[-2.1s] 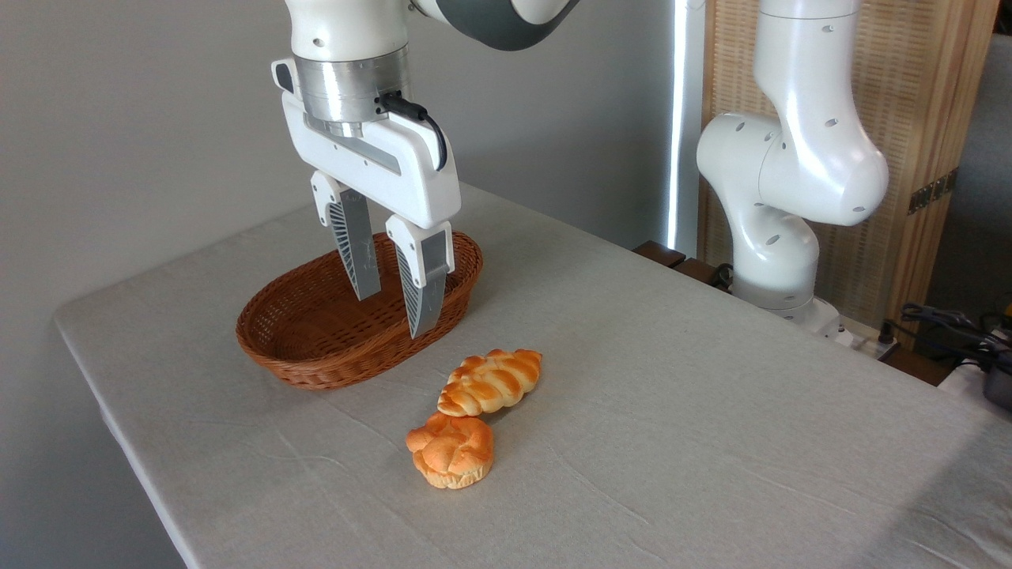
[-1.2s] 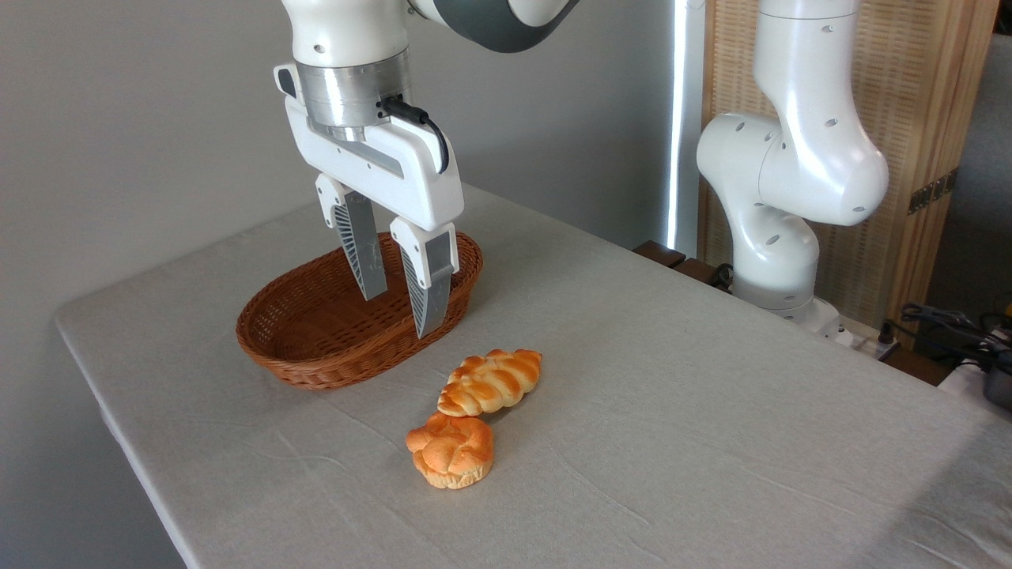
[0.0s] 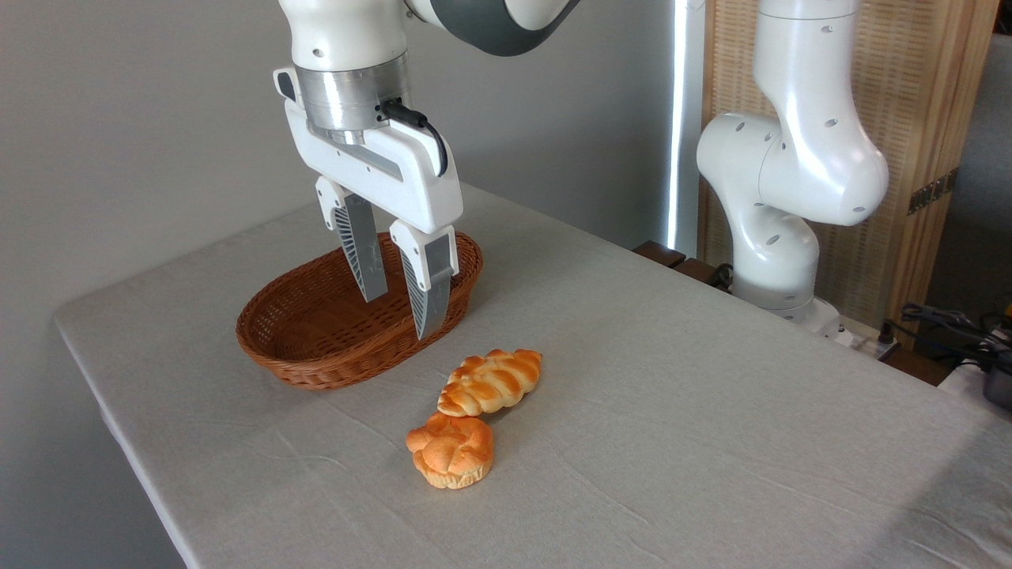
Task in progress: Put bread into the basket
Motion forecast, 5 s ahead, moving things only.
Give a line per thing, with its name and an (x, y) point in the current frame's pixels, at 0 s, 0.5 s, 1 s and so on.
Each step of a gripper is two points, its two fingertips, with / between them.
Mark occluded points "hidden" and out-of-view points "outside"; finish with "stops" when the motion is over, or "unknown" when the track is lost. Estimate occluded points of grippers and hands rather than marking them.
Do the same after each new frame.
robot gripper: (376, 297)/(430, 335) (378, 299)/(432, 337) (378, 299)/(432, 337) (378, 299)/(432, 337) (378, 299)/(432, 337) (378, 299)/(432, 337) (378, 299)/(432, 337) (403, 308)/(456, 344) (433, 319)/(486, 352) (457, 340)/(509, 373) (457, 362)/(510, 393)

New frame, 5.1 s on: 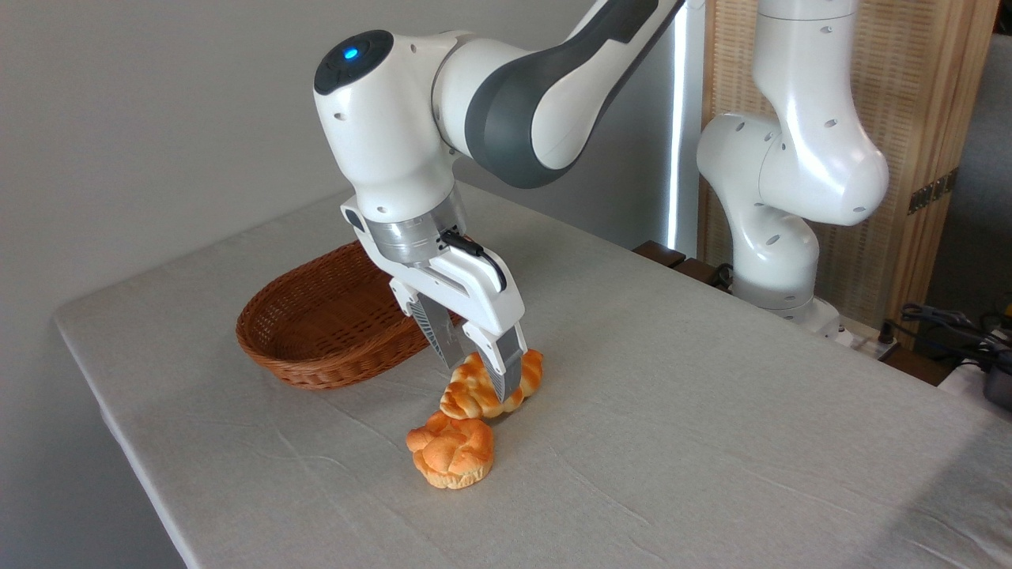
long twisted bread roll: (492, 384) (493, 383) (494, 382) (494, 382) (490, 379) (460, 350) (423, 285) (385, 266) (358, 292) (357, 316) (356, 320)
robot gripper: (457, 367)/(511, 397) (459, 375)/(511, 405) (461, 382)/(509, 412) (465, 385)/(502, 409) (463, 381)/(491, 401) (434, 341)/(462, 363) (400, 275)/(424, 296) (368, 257)/(382, 277) (343, 266)/(351, 292) (341, 273)/(356, 308) (348, 292)/(380, 328)

